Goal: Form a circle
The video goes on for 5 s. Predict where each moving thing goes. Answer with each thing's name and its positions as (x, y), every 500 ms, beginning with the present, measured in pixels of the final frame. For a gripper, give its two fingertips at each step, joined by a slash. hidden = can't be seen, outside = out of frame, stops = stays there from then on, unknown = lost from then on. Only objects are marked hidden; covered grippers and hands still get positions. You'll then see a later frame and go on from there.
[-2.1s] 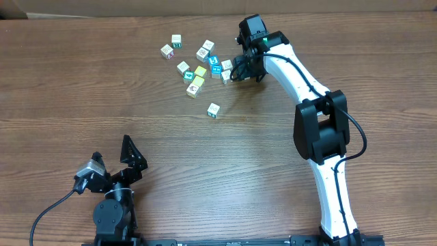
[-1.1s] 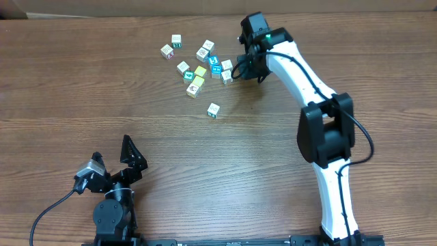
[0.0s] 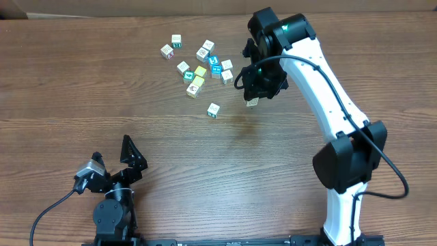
robot's right gripper: (249, 98)/(256, 96) (243, 103)/(252, 101) (235, 117)/(243, 115) (231, 127)/(238, 126) (222, 128)/(229, 126) (221, 128)/(228, 125) (219, 129)/(230, 125) (222, 128)/(228, 126) (221, 126)/(227, 124) stops

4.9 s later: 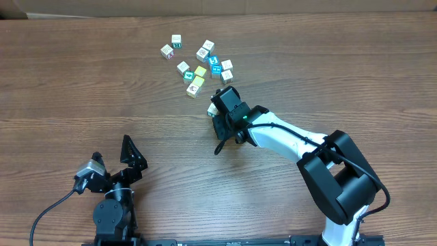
robot's right gripper: (220, 125)/(229, 122) (222, 125)/(228, 123) (221, 126)/(228, 123) (221, 126)/(227, 123) (219, 126)/(226, 123) (220, 126)/(226, 124) (221, 126)/(227, 123) (220, 125)/(228, 122) (218, 126)/(230, 121) (217, 115)/(233, 110) (256, 87)/(288, 86)

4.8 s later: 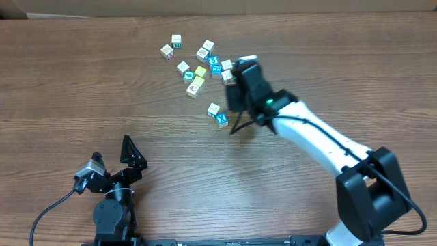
robot's left gripper: (99, 153)/(126, 138) (99, 153)/(126, 138) (99, 153)/(126, 138) (99, 153)/(126, 138) (99, 153)/(126, 138) (99, 153)/(126, 138) (109, 148)/(139, 139) (106, 133)/(143, 128) (123, 81)/(161, 74) (160, 54)/(161, 54) (178, 72)/(190, 71)
robot's right gripper: (233, 93)/(254, 89) (296, 84)/(327, 89) (319, 81)/(350, 91) stops

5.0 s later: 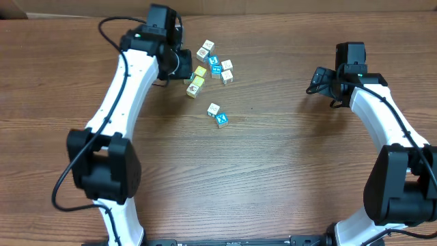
white and yellow picture block: (193, 90) (193, 90) (193, 90) (192, 91) (191, 94) (185, 108) (190, 124) (193, 124) hidden hidden (195, 124)
robot's left gripper: (178, 72)/(190, 71) (188, 86)/(198, 86) (183, 87)/(198, 87) (186, 92)/(196, 92) (187, 94)/(194, 94) (182, 107)/(189, 107) (187, 125)/(194, 127) (191, 125)/(198, 127) (187, 127)/(200, 131) (185, 125)/(200, 130) (182, 114)/(199, 113)

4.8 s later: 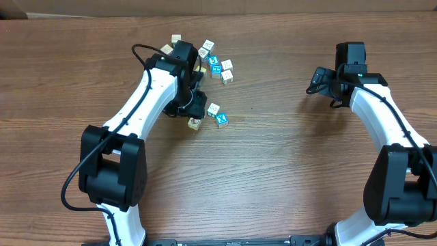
robot's left gripper: (185, 113)/(201, 116) (182, 119)/(196, 114) (182, 121)/(197, 114) (187, 124)/(198, 118) (188, 123)/(197, 119) (187, 123)/(198, 120) (186, 121)/(199, 121) (194, 126)/(199, 127) (190, 125)/(202, 127) (192, 127)/(199, 129) (194, 122)/(199, 125)

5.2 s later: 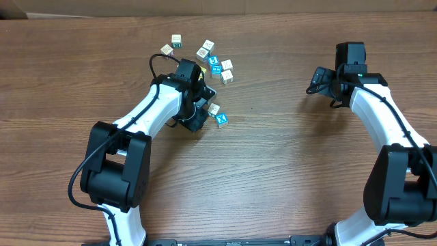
robot's left gripper: (194, 122)/(199, 126) (198, 120)/(203, 126) (199, 120)/(203, 125) (199, 121)/(204, 123) (196, 127)/(202, 128) (194, 124)/(201, 124) (199, 123)/(206, 123) (195, 122)/(205, 123) (197, 122)/(205, 122) (196, 122)/(207, 123) (196, 110)/(211, 111)

